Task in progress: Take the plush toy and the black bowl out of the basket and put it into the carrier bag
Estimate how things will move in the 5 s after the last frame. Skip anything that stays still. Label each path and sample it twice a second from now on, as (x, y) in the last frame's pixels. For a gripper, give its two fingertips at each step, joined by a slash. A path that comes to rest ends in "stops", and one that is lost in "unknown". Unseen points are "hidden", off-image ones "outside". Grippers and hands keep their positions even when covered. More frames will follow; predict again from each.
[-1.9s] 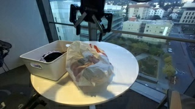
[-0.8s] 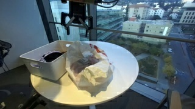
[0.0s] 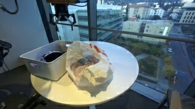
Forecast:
red and green plush toy: hidden hidden hidden hidden hidden hidden hidden hidden hidden (63, 49) (60, 44)
gripper: (72, 30)/(59, 31) (73, 30)/(60, 31) (61, 35)/(49, 35) (59, 43)/(47, 42) (61, 49)/(50, 48) (66, 54)/(55, 54) (69, 53)/(59, 55) (73, 56)/(65, 58) (68, 56)/(66, 57) (63, 47)/(62, 48) (58, 42)/(57, 42)

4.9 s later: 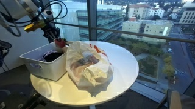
red and green plush toy: (61, 43) (58, 48) (70, 53) (73, 54) (70, 50) (69, 49) (72, 50) (74, 51) (75, 53) (76, 56) (77, 60)
gripper: (60, 42)/(59, 42) (56, 46)/(55, 46) (69, 51)/(68, 51) (76, 57)/(75, 56) (69, 52)/(68, 51) (66, 45)/(65, 45) (69, 47)/(69, 46) (72, 51)/(71, 50) (71, 53)/(71, 52) (70, 58)/(69, 57) (75, 58)/(74, 57)

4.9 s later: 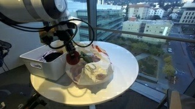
red and green plush toy: (76, 58) (78, 65) (80, 72) stops
gripper: (74, 57)/(73, 57) (78, 64)/(77, 63) (83, 66)/(79, 64) (76, 56)/(67, 55) (57, 40)/(46, 42) (54, 37)/(42, 39) (51, 44)/(39, 44) (54, 46)/(42, 46) (55, 49)/(45, 46) (54, 55)/(45, 51) (61, 59)/(53, 56)

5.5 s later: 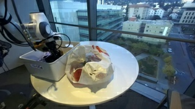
black bowl: (54, 59) (58, 59) (55, 57) (53, 50) (57, 50) (61, 50) (68, 49) (80, 45) (82, 47) (77, 46) (78, 49)
gripper: (59, 59)/(56, 58) (56, 60)/(55, 60) (51, 55)/(50, 55) (48, 47)/(48, 47) (47, 39)/(47, 39) (54, 41)/(53, 41) (66, 42)/(65, 42) (77, 39)/(76, 39) (77, 41)/(76, 41) (71, 40)/(70, 40) (70, 41)/(69, 41)

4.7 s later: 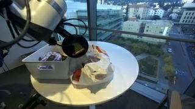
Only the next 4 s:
black bowl: (75, 46) (80, 52) (82, 57) (84, 62) (86, 67) (81, 69) stops
white plastic basket: (51, 61) (51, 61) (51, 61) (50, 61) (50, 61) (46, 61) stops
gripper: (69, 40)/(68, 39) (72, 45)/(71, 45) (72, 53)/(72, 52) (78, 56)/(77, 56) (82, 63)/(82, 62) (74, 62)/(70, 58) (68, 60)/(62, 55) (64, 54)/(55, 51) (55, 54)/(45, 50)

